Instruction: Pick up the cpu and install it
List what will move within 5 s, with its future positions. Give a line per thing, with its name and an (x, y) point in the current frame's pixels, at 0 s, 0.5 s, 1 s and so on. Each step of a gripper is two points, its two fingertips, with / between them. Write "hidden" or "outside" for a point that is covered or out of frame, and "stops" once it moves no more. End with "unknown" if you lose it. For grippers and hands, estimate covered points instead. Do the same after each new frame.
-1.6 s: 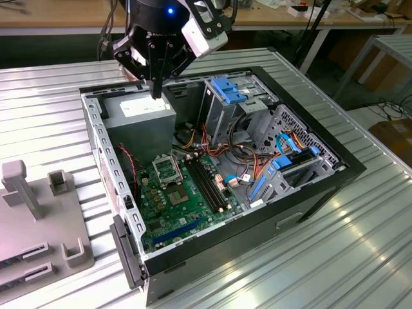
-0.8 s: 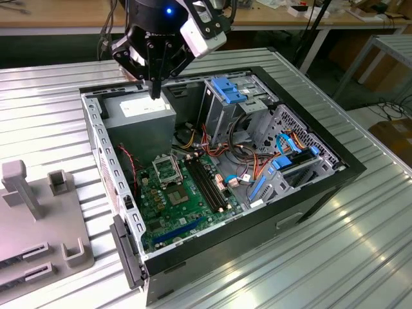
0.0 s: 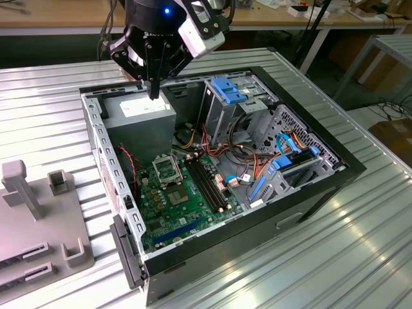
gripper: (153, 96)/(153, 96) (152, 96)/(152, 96) (152, 96)/(151, 96) (151, 96)/(150, 96) (150, 96)/(149, 96) (149, 97)/(148, 97) (148, 97)/(147, 97) (147, 97)/(147, 97) stops

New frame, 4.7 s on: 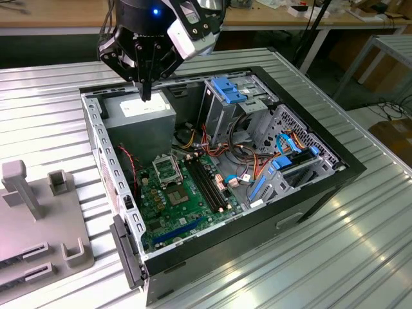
gripper: (145, 97)/(145, 97) (144, 98)/(144, 98) (143, 98)/(143, 98) (142, 98)/(142, 98) (141, 98)/(141, 98) (140, 98)/(140, 98) (139, 99)/(138, 99) (138, 99)/(137, 99) (136, 99)/(136, 99) stops

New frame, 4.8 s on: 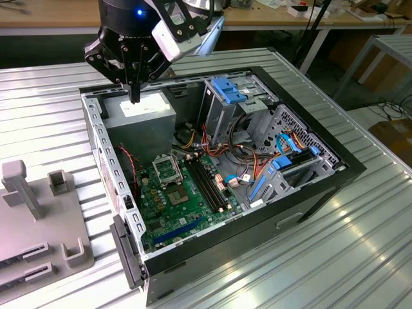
gripper: (134, 99)/(134, 99) (132, 100)/(132, 100) (131, 100)/(130, 100) (130, 100)/(129, 100) (128, 101)/(128, 101) (126, 101)/(126, 101) (124, 101)/(124, 101) (123, 102)/(122, 102) (121, 102)/(121, 102) stops

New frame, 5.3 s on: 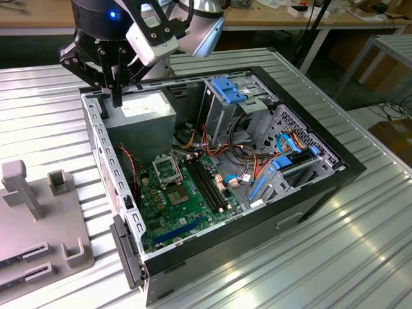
gripper: (117, 103)/(116, 103) (115, 104)/(115, 104) (113, 104)/(113, 104) (111, 104)/(111, 104) (109, 105)/(109, 105) (107, 105)/(107, 105) (105, 106)/(105, 106) (104, 106)/(103, 106) stops

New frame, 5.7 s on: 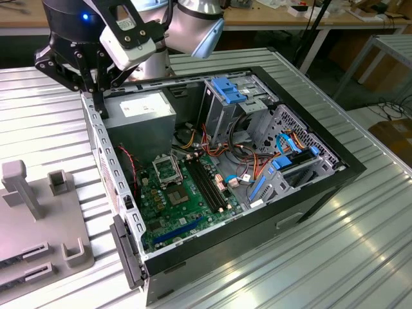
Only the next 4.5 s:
gripper: (99, 107)/(99, 107) (97, 107)/(97, 107) (94, 108)/(94, 108) (89, 109)/(89, 109) (83, 110)/(83, 110) (75, 113)/(75, 113) (70, 114)/(70, 114) (65, 116)/(64, 116) (60, 117)/(60, 117) (57, 119)/(56, 119)

